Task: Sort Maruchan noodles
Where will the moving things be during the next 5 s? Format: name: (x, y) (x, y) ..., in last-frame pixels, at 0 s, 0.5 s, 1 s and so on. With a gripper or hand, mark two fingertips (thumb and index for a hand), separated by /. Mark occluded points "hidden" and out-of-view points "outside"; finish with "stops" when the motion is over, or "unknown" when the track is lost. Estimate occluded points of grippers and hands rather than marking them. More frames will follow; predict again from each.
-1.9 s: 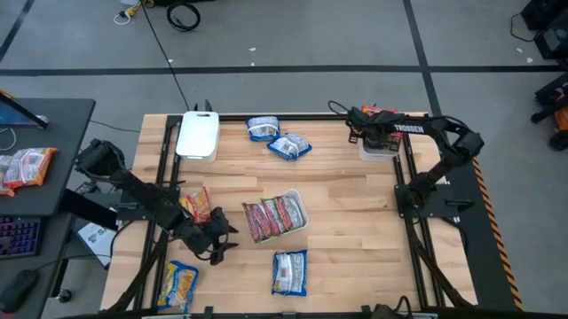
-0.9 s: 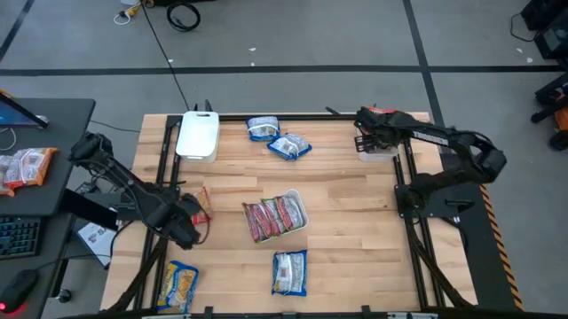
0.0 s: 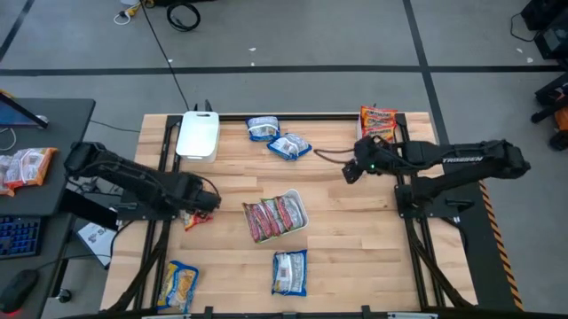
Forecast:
orange noodle packet: (196, 212) (195, 212) (212, 200) (226, 180) (226, 178) (229, 175) (236, 167) (264, 152) (301, 168) (327, 189) (324, 182)
robot's left gripper: (179, 202)/(188, 206) (178, 203)/(184, 206) (199, 197)/(204, 200) (221, 176)/(227, 179) (207, 185)/(220, 185) (216, 182)/(226, 181) (230, 173)/(231, 173) (250, 147)/(250, 147) (294, 174)/(294, 174) (317, 186)/(317, 186) (318, 177)/(318, 177)
robot's right gripper: (345, 163)/(355, 155) (335, 186)/(342, 175) (338, 199)/(343, 186) (340, 207)/(344, 194) (341, 215)/(344, 201) (343, 220)/(346, 206) (342, 222)/(343, 207) (329, 203)/(330, 187) (346, 197)/(347, 181) (330, 197)/(331, 180) (325, 187)/(327, 170)

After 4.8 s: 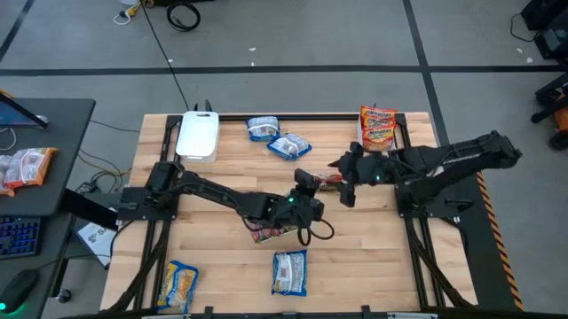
orange noodle packet: (325, 183) (324, 182) (324, 180) (347, 155) (366, 138) (362, 138) (354, 137) (358, 141) (364, 148) (365, 151) (373, 156)
orange noodle packet: (378, 136) (378, 136) (378, 136) (378, 136) (378, 136) (369, 135) (360, 133) (365, 136) (370, 140) (372, 142) (377, 146)
white plastic bin: (378, 138) (378, 138) (378, 138) (378, 138) (378, 139) (370, 140) (362, 140) (365, 143) (370, 146) (372, 147) (375, 149)
robot's left gripper: (319, 179)/(319, 180) (321, 178)/(321, 178) (322, 183)/(322, 183) (300, 180)/(302, 191) (282, 190)/(285, 204) (275, 198)/(277, 212) (263, 199)/(265, 213) (264, 200)/(266, 214) (264, 201)/(266, 216) (264, 201)/(266, 215) (251, 194)/(253, 208)
robot's right gripper: (325, 182)/(329, 166) (324, 192)/(326, 174) (321, 188)/(323, 177) (338, 168)/(340, 161) (382, 142)/(385, 135) (360, 150)/(363, 144) (348, 141)/(353, 137) (355, 152)/(361, 149) (362, 152)/(372, 141) (340, 143)/(351, 134) (345, 154)/(351, 143)

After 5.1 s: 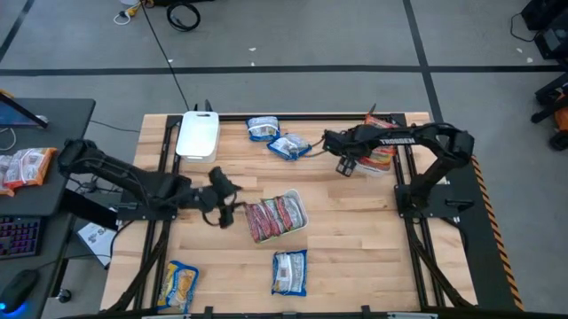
blue noodle packet: (289, 146) (289, 146) (289, 146) (289, 146) (289, 146) (289, 146) (285, 147) (275, 148) (264, 149) (257, 152) (257, 152)
robot's left gripper: (244, 188)/(247, 201) (245, 183)/(249, 196) (245, 187)/(247, 199) (238, 194)/(242, 206) (231, 199)/(233, 212) (231, 184)/(234, 196) (231, 192)/(234, 205) (243, 185)/(248, 196) (240, 175)/(244, 186) (253, 157)/(258, 177) (269, 149)/(276, 170)
robot's right gripper: (350, 159)/(356, 147) (361, 170)/(369, 159) (366, 209)/(375, 199) (376, 185)/(386, 177) (334, 179)/(340, 168) (300, 161)/(299, 149) (295, 161)/(293, 153) (290, 150)/(290, 149) (278, 139)/(279, 139) (268, 141)/(268, 140) (265, 140)/(265, 140)

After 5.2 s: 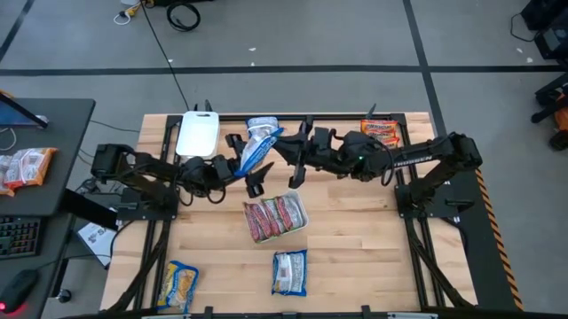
blue noodle packet: (257, 152) (260, 146) (257, 134) (254, 123) hidden (189, 121) stops
hand on the left: outside outside outside outside outside (167, 312)/(155, 299) (171, 305)/(161, 287) (173, 301)/(163, 280) (193, 307)/(183, 291) (218, 316)/(209, 305) (235, 315)/(226, 300)
robot's left gripper: (266, 143)/(274, 162) (264, 133)/(274, 151) (263, 131)/(268, 138) (242, 117)/(245, 120) (194, 109)/(196, 111) (183, 124)/(184, 126) (185, 114)/(184, 117) (186, 111)/(186, 122) (191, 100)/(194, 115) (231, 118)/(236, 132) (262, 131)/(260, 145)
robot's right gripper: (267, 139)/(267, 139) (268, 135)/(269, 134) (272, 120)/(274, 118) (286, 122)/(295, 108) (292, 150)/(299, 135) (303, 160)/(310, 147) (307, 178)/(313, 165) (308, 198)/(313, 184) (310, 189)/(316, 175) (312, 196)/(317, 182) (324, 218)/(328, 205)

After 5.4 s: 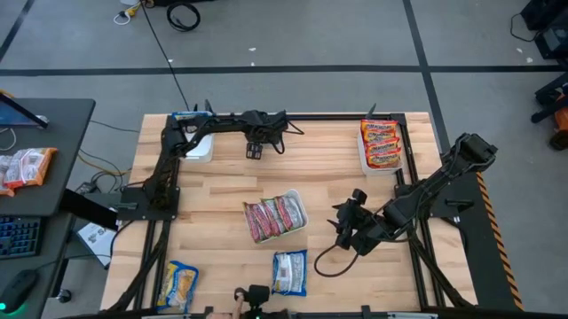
blue noodle packet: hidden hidden (289, 170) (297, 180) (299, 167) (296, 177) (286, 179) (281, 189) (279, 192) (279, 193) (266, 176)
robot's left gripper: (255, 130)/(253, 143) (254, 139)/(254, 140) (273, 153)/(273, 153) (291, 168)/(292, 168) (295, 163)/(295, 163) (292, 181)/(292, 181) (255, 166)/(255, 178) (255, 179)/(255, 196) (280, 182)/(277, 205) (281, 183)/(276, 202) (282, 181)/(281, 188)
robot's right gripper: (328, 220)/(333, 207) (326, 213)/(331, 200) (331, 204)/(337, 191) (310, 200)/(319, 181) (302, 173)/(315, 158) (295, 176)/(299, 169) (297, 171)/(299, 168) (288, 192)/(289, 188) (285, 191)/(286, 187) (284, 193)/(285, 189) (287, 200)/(288, 188)

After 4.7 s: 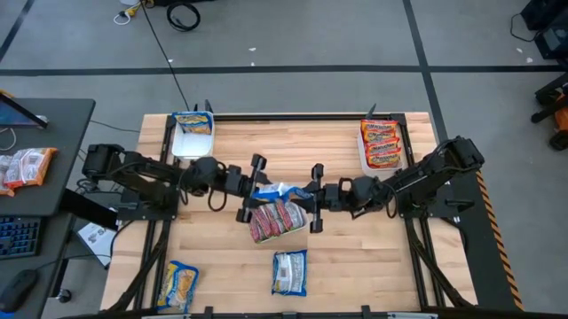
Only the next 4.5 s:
blue noodle packet: (280, 192) (257, 165) (232, 151) (206, 140) (192, 133) stops
robot's left gripper: (284, 188)/(281, 198) (267, 168)/(267, 176) (201, 131)/(204, 136) (191, 131)/(192, 136) (200, 132)/(200, 137) (192, 119)/(194, 127) (185, 114)/(190, 125) (188, 110)/(194, 124) (191, 108)/(197, 122) (197, 128)/(206, 143)
robot's right gripper: (285, 197)/(285, 193) (288, 206)/(290, 186) (287, 213)/(289, 190) (292, 222)/(296, 200) (297, 231)/(299, 210) (299, 235)/(301, 214) (298, 234)/(300, 214) (296, 232)/(297, 212) (297, 233)/(299, 213) (306, 247)/(305, 226)

